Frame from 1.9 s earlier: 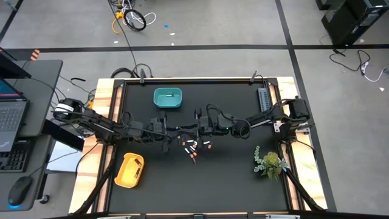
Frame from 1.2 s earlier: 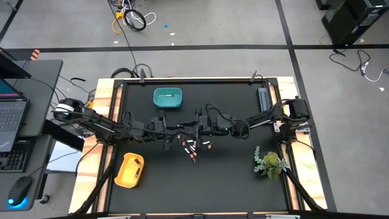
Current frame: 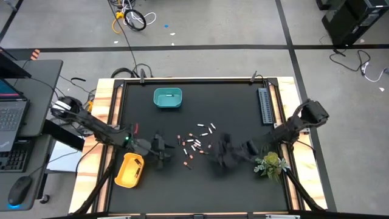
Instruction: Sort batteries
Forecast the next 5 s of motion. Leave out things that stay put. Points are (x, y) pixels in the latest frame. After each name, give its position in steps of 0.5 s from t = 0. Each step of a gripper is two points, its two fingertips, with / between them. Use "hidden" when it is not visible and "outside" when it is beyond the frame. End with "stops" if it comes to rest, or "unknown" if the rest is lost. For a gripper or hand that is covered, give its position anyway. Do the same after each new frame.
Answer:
black and copper battery: (187, 165) (186, 167) (186, 167) (186, 168) (176, 170) (149, 169) (137, 168) (134, 164) (132, 164) (132, 164) hidden
small white battery: (210, 130) (213, 129) (216, 127) (220, 126) (223, 124) (226, 122) stops
small white battery: (213, 126) (217, 123) (221, 121) (226, 118) (232, 114) (237, 111) (244, 107) (249, 104) (254, 101) stops
small white battery: (204, 134) (203, 130) (202, 128) stops
left gripper: (175, 147)/(172, 156) (183, 162)/(181, 171) (186, 165)/(184, 172) (188, 166)/(185, 170) (178, 169)/(176, 172) (150, 168)/(149, 171) (138, 167)/(137, 170) (137, 164)/(136, 169) (139, 163)/(136, 172) (144, 159)/(141, 169) (152, 152)/(148, 164)
right gripper: (210, 153)/(210, 160) (208, 155)/(208, 163) (210, 157)/(211, 166) (213, 157)/(216, 168) (214, 150)/(216, 160) (214, 144)/(213, 151) (214, 147)/(212, 153) (215, 142)/(212, 148) (215, 137)/(212, 143) (211, 141)/(209, 147) (204, 148)/(202, 154)

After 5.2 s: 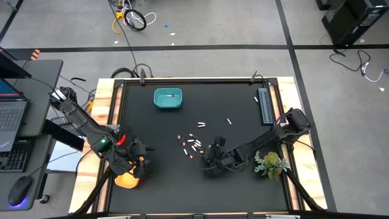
black and copper battery: (204, 153) (204, 153) (204, 154) (196, 152) (188, 151) (179, 150) (178, 146) (178, 144) (177, 141) (159, 149) (135, 164)
left gripper: (155, 149)/(151, 162) (156, 150)/(151, 162) (156, 150)/(151, 162) (162, 147)/(159, 159) (168, 145)/(167, 156) (174, 142)/(174, 152) (177, 140)/(177, 148) (180, 141)/(179, 145) (178, 139)/(178, 142) (160, 148)/(159, 150) (137, 161)/(134, 164)
right gripper: (201, 150)/(200, 156) (202, 150)/(201, 156) (202, 152)/(201, 156) (195, 151)/(194, 154) (187, 149)/(186, 153) (179, 148)/(179, 151) (178, 144)/(177, 148) (179, 142)/(178, 147) (182, 137)/(180, 146) (190, 140)/(187, 150) (197, 148)/(194, 158)

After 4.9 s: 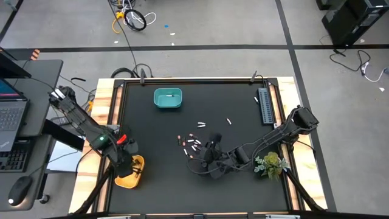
black and copper battery: (136, 162) (132, 168) stops
left gripper: (137, 161)/(135, 164) (136, 162)/(132, 167) (159, 151)/(154, 159) (177, 143)/(173, 153) (183, 140)/(179, 149) (184, 139)/(180, 148) (185, 136)/(181, 146) (186, 135)/(181, 145) (185, 135)/(180, 144) (185, 137)/(178, 144) (184, 139)/(177, 144)
right gripper: (197, 148)/(194, 158) (197, 148)/(194, 158) (205, 147)/(203, 157) (213, 146)/(210, 156) (214, 146)/(210, 155) (212, 145)/(208, 154) stops

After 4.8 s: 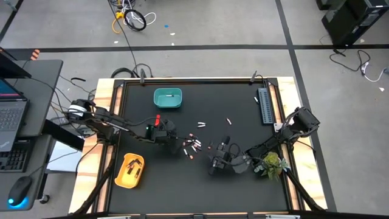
black and copper battery: hidden hidden (181, 144) (181, 145) (178, 149) (153, 167) (140, 170) (131, 171) hidden (131, 172) (131, 172)
left gripper: (184, 137)/(177, 144) (184, 140)/(178, 145) (184, 143)/(179, 146) (183, 144)/(179, 146) (179, 148)/(177, 150) (155, 166)/(152, 168) (141, 168)/(138, 170) (136, 168)/(131, 170) (150, 156)/(142, 155) (167, 146)/(159, 140) (177, 144)/(169, 135)
right gripper: (211, 146)/(207, 154) (210, 147)/(206, 154) (208, 148)/(204, 155) (207, 148)/(203, 155) (206, 148)/(203, 154) (206, 147)/(202, 151) (206, 146)/(202, 151) (206, 146)/(202, 151) (206, 145)/(203, 150) (208, 143)/(205, 151) (219, 132)/(215, 140)

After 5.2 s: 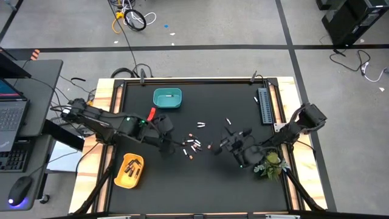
left gripper: (182, 144)/(173, 133) (181, 148)/(171, 137) (180, 152)/(170, 140) (181, 154)/(172, 142) (187, 151)/(182, 141) (187, 152)/(183, 144) (185, 154)/(181, 147) (183, 154)/(179, 148) (181, 146)/(179, 145) (179, 138)/(178, 141) (180, 136)/(179, 139)
right gripper: (224, 127)/(220, 135) (222, 123)/(219, 129) (221, 119)/(219, 122) (221, 118)/(219, 121) (221, 118)/(219, 121) (217, 127)/(216, 131) (213, 137)/(212, 143) (209, 145)/(208, 152) (207, 142)/(208, 150) (205, 139)/(208, 148) (201, 136)/(208, 146)

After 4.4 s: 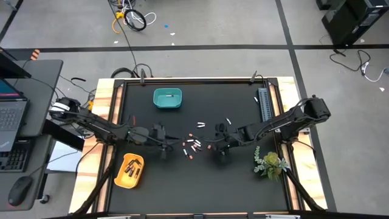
black and copper battery: (210, 145) (211, 146) (211, 147) (216, 154) (224, 164) hidden (226, 150) (218, 120) (207, 100) (208, 99) (208, 113)
right gripper: (205, 140)/(208, 148) (202, 137)/(208, 147) (198, 134)/(207, 145) (208, 130)/(214, 143) (226, 142)/(226, 154) (227, 163)/(227, 172) (224, 149)/(224, 153) (218, 119)/(217, 122) (207, 98)/(206, 101) (208, 98)/(207, 101) (208, 111)/(208, 114)

